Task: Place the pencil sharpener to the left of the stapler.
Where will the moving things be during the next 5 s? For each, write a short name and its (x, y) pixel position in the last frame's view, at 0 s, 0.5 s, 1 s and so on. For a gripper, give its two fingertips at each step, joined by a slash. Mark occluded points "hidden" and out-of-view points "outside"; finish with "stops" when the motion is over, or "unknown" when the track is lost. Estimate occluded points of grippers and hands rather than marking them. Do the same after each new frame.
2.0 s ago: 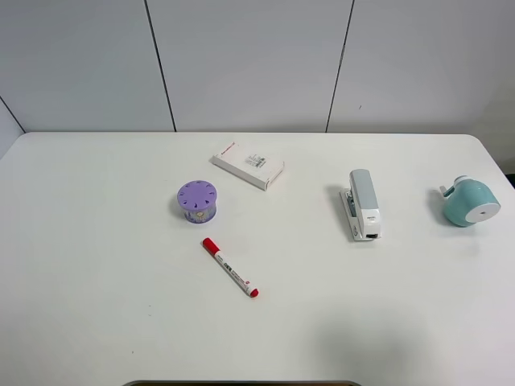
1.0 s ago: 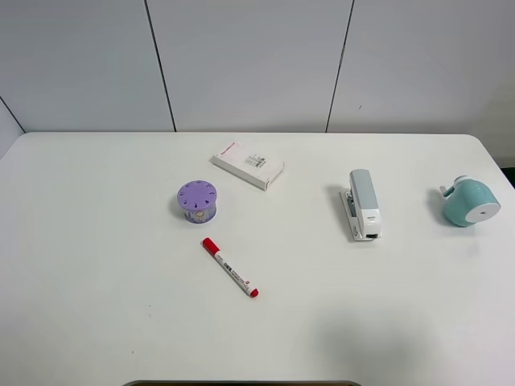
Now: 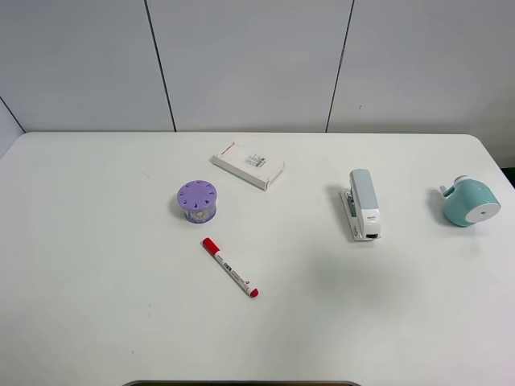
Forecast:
black robot gripper: outside outside outside (501, 170)/(513, 167) (486, 180)/(513, 177) (465, 195)/(513, 192) (456, 204)/(512, 200) (452, 209)/(506, 204) (448, 215)/(501, 208) stops

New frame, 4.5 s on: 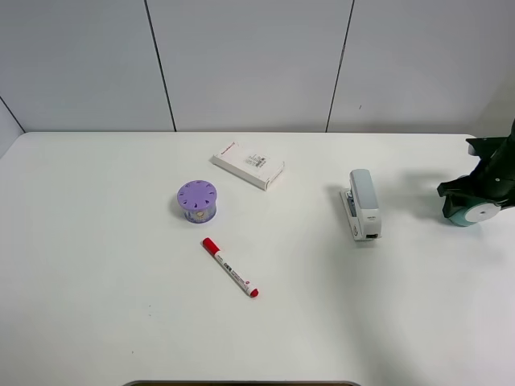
teal pencil sharpener: (470, 201) (470, 201) (482, 183) (473, 160) (437, 134) (379, 118) (338, 133) (313, 158) (305, 177) (301, 193) (300, 194)
black robot gripper: (447, 217)/(497, 209) (447, 217)/(497, 209) (458, 200)/(510, 192) (446, 176)/(500, 169) (409, 149)/(466, 143) (352, 132)/(406, 127) (311, 147)/(363, 142) (289, 172)/(335, 168) (283, 192)/(327, 187) (281, 208)/(322, 203) (279, 208)/(322, 204)

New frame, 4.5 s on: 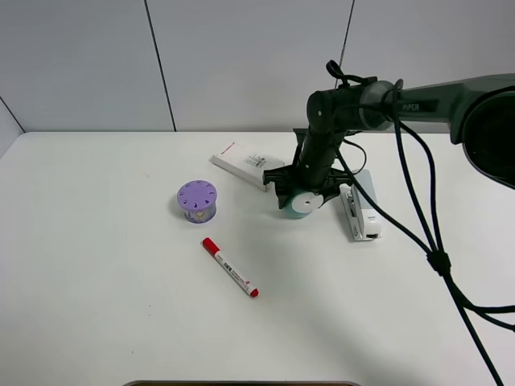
black robot gripper: (281, 208)/(322, 203) (279, 208)/(322, 204) (277, 207)/(321, 205) (274, 207)/(321, 206) (272, 207)/(323, 207) (277, 191)/(330, 190) (289, 128)/(351, 128) (332, 62)/(409, 61) outside outside outside

